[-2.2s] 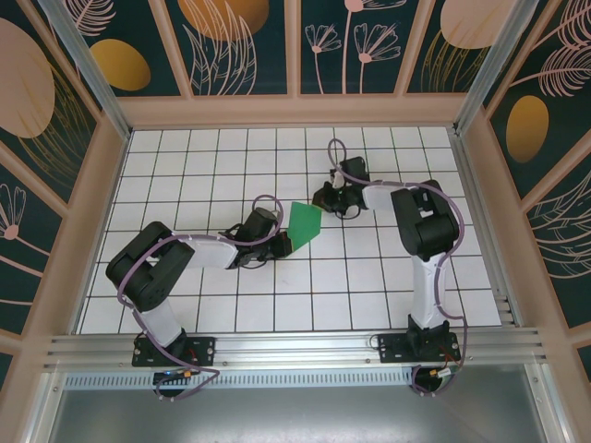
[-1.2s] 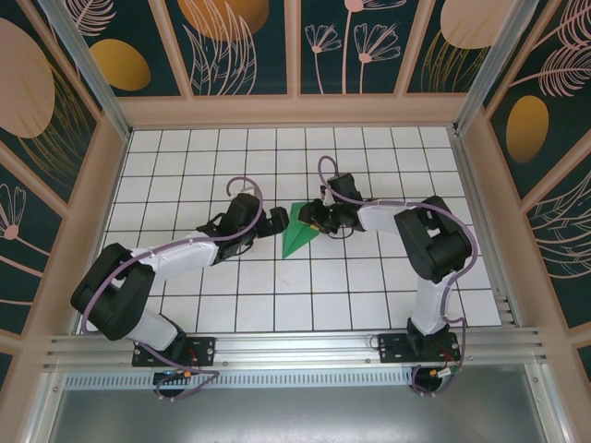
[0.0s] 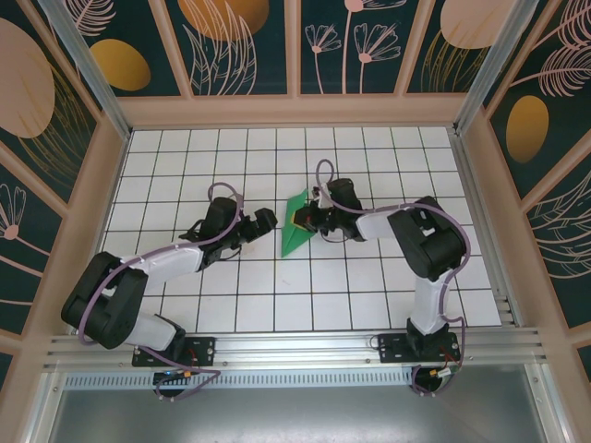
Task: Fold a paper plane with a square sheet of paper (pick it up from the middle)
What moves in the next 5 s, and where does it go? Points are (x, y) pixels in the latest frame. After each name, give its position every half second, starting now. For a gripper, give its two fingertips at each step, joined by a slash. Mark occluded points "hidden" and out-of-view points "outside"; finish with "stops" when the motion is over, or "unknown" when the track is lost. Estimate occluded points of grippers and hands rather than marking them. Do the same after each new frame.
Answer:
green folded paper: (296, 224) (296, 204) (293, 204) (272, 200) (245, 198) (254, 207) (254, 207) (254, 207) (263, 217) (272, 219) (282, 221)
robot's left gripper: (251, 232)/(273, 219) (277, 220)/(287, 212) (284, 219)/(286, 216) (272, 215)/(273, 214) (235, 210)/(237, 209) (256, 216)/(272, 217) (225, 197)/(254, 188) (193, 220)/(221, 204) (200, 219)/(226, 203) (218, 222)/(239, 208) (235, 224)/(249, 211)
robot's right gripper: (292, 220)/(292, 221) (291, 200)/(291, 200) (289, 202)/(289, 202) (309, 188)/(321, 198) (329, 198)/(348, 208) (337, 205)/(356, 215) (289, 218)/(299, 221) (248, 216)/(255, 218) (265, 229)/(272, 228) (286, 220)/(295, 220) (290, 225)/(298, 228)

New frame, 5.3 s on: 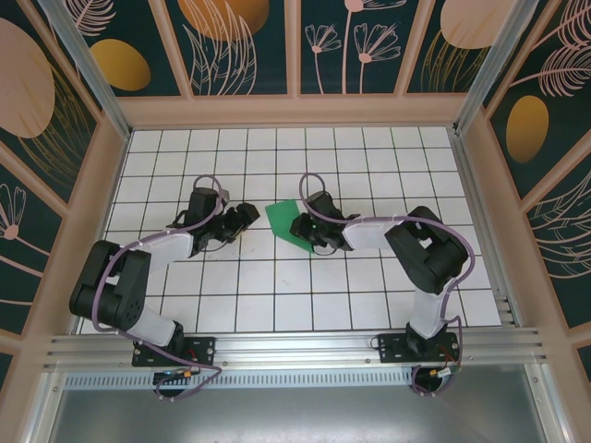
robot's left gripper: (246, 227)/(258, 215) (266, 233)/(277, 222) (275, 233)/(284, 224) (285, 230)/(287, 228) (286, 227)/(287, 227) (286, 227)/(287, 226) (286, 226)/(287, 225) (285, 225)/(288, 222) (267, 207)/(276, 198) (265, 222)/(273, 216) (282, 227)/(287, 223)
robot's right gripper: (295, 229)/(302, 232) (301, 227)/(307, 232) (303, 228)/(309, 233) (302, 228)/(309, 233) (297, 226)/(311, 225) (294, 243)/(308, 232) (297, 236)/(307, 228) stops

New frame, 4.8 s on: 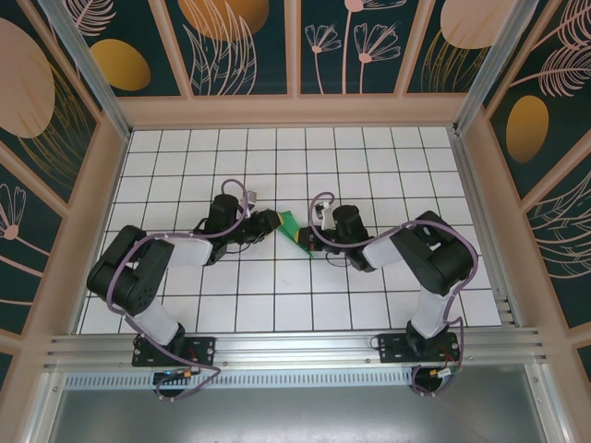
robot's left gripper: (278, 225)/(283, 221) (286, 228)/(290, 225) (290, 231)/(293, 228) (290, 232)/(293, 229) (289, 234)/(291, 232) (289, 234)/(291, 232) (289, 232)/(293, 229) (290, 237)/(293, 235) stops
robot's right gripper: (296, 235)/(297, 235) (299, 239)/(299, 239) (298, 239)/(298, 240) (297, 240)/(297, 240) (296, 239)/(298, 240) (299, 244)/(300, 244) (299, 245)/(300, 245) (298, 244)/(301, 245) (303, 247)/(306, 248) (303, 249)/(306, 250) (305, 250)/(310, 251)

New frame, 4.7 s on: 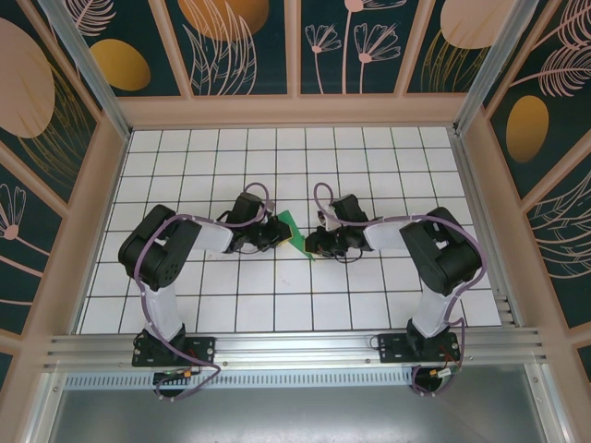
robot's right gripper: (304, 249)/(308, 250) (306, 251)/(311, 252) (311, 254)/(313, 254) (302, 239)/(305, 239) (299, 246)/(300, 246) (301, 247)/(302, 247) (305, 251)/(306, 251) (312, 257)/(312, 257) (320, 263)/(321, 263) (308, 243)/(308, 243) (306, 247)/(307, 248)

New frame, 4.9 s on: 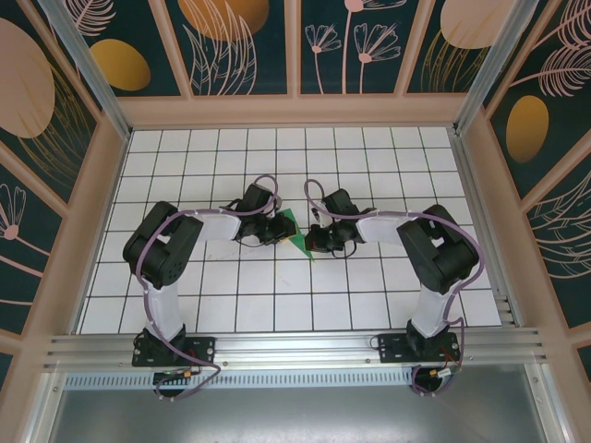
robot's left gripper: (290, 235)/(294, 233) (283, 225)/(289, 225) (277, 222)/(283, 221) (261, 214)/(267, 212) (257, 203)/(262, 201) (289, 231)/(290, 231) (284, 228)/(286, 228) (266, 214)/(269, 213) (246, 201)/(258, 196) (263, 217)/(284, 209) (278, 224)/(294, 217)
robot's right gripper: (306, 248)/(307, 248) (306, 248)/(307, 248) (305, 246)/(306, 246) (304, 245)/(305, 245) (304, 245)/(304, 245) (304, 245)/(304, 245) (304, 245)/(305, 246) (304, 246)/(304, 246) (304, 230)/(315, 232) (336, 216)/(357, 222) (351, 216)/(370, 225)

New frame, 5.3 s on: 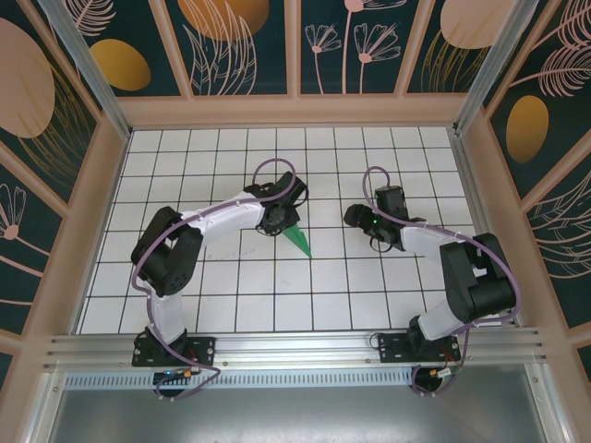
green folded paper: (287, 226) (287, 227) (288, 229) (288, 230) (297, 232) (307, 234) (312, 235) stops
robot's left gripper: (279, 225)/(286, 221) (275, 227)/(287, 221) (278, 229)/(292, 223) (279, 224)/(280, 223) (301, 210)/(302, 209) (305, 231)/(305, 231) stops
robot's right gripper: (349, 216)/(368, 225) (350, 213)/(368, 223) (349, 215)/(366, 225) (348, 216)/(366, 225) (344, 207)/(359, 214) (320, 227)/(330, 228) (317, 234)/(325, 233) (317, 239)/(326, 239) (315, 245)/(324, 245) stops

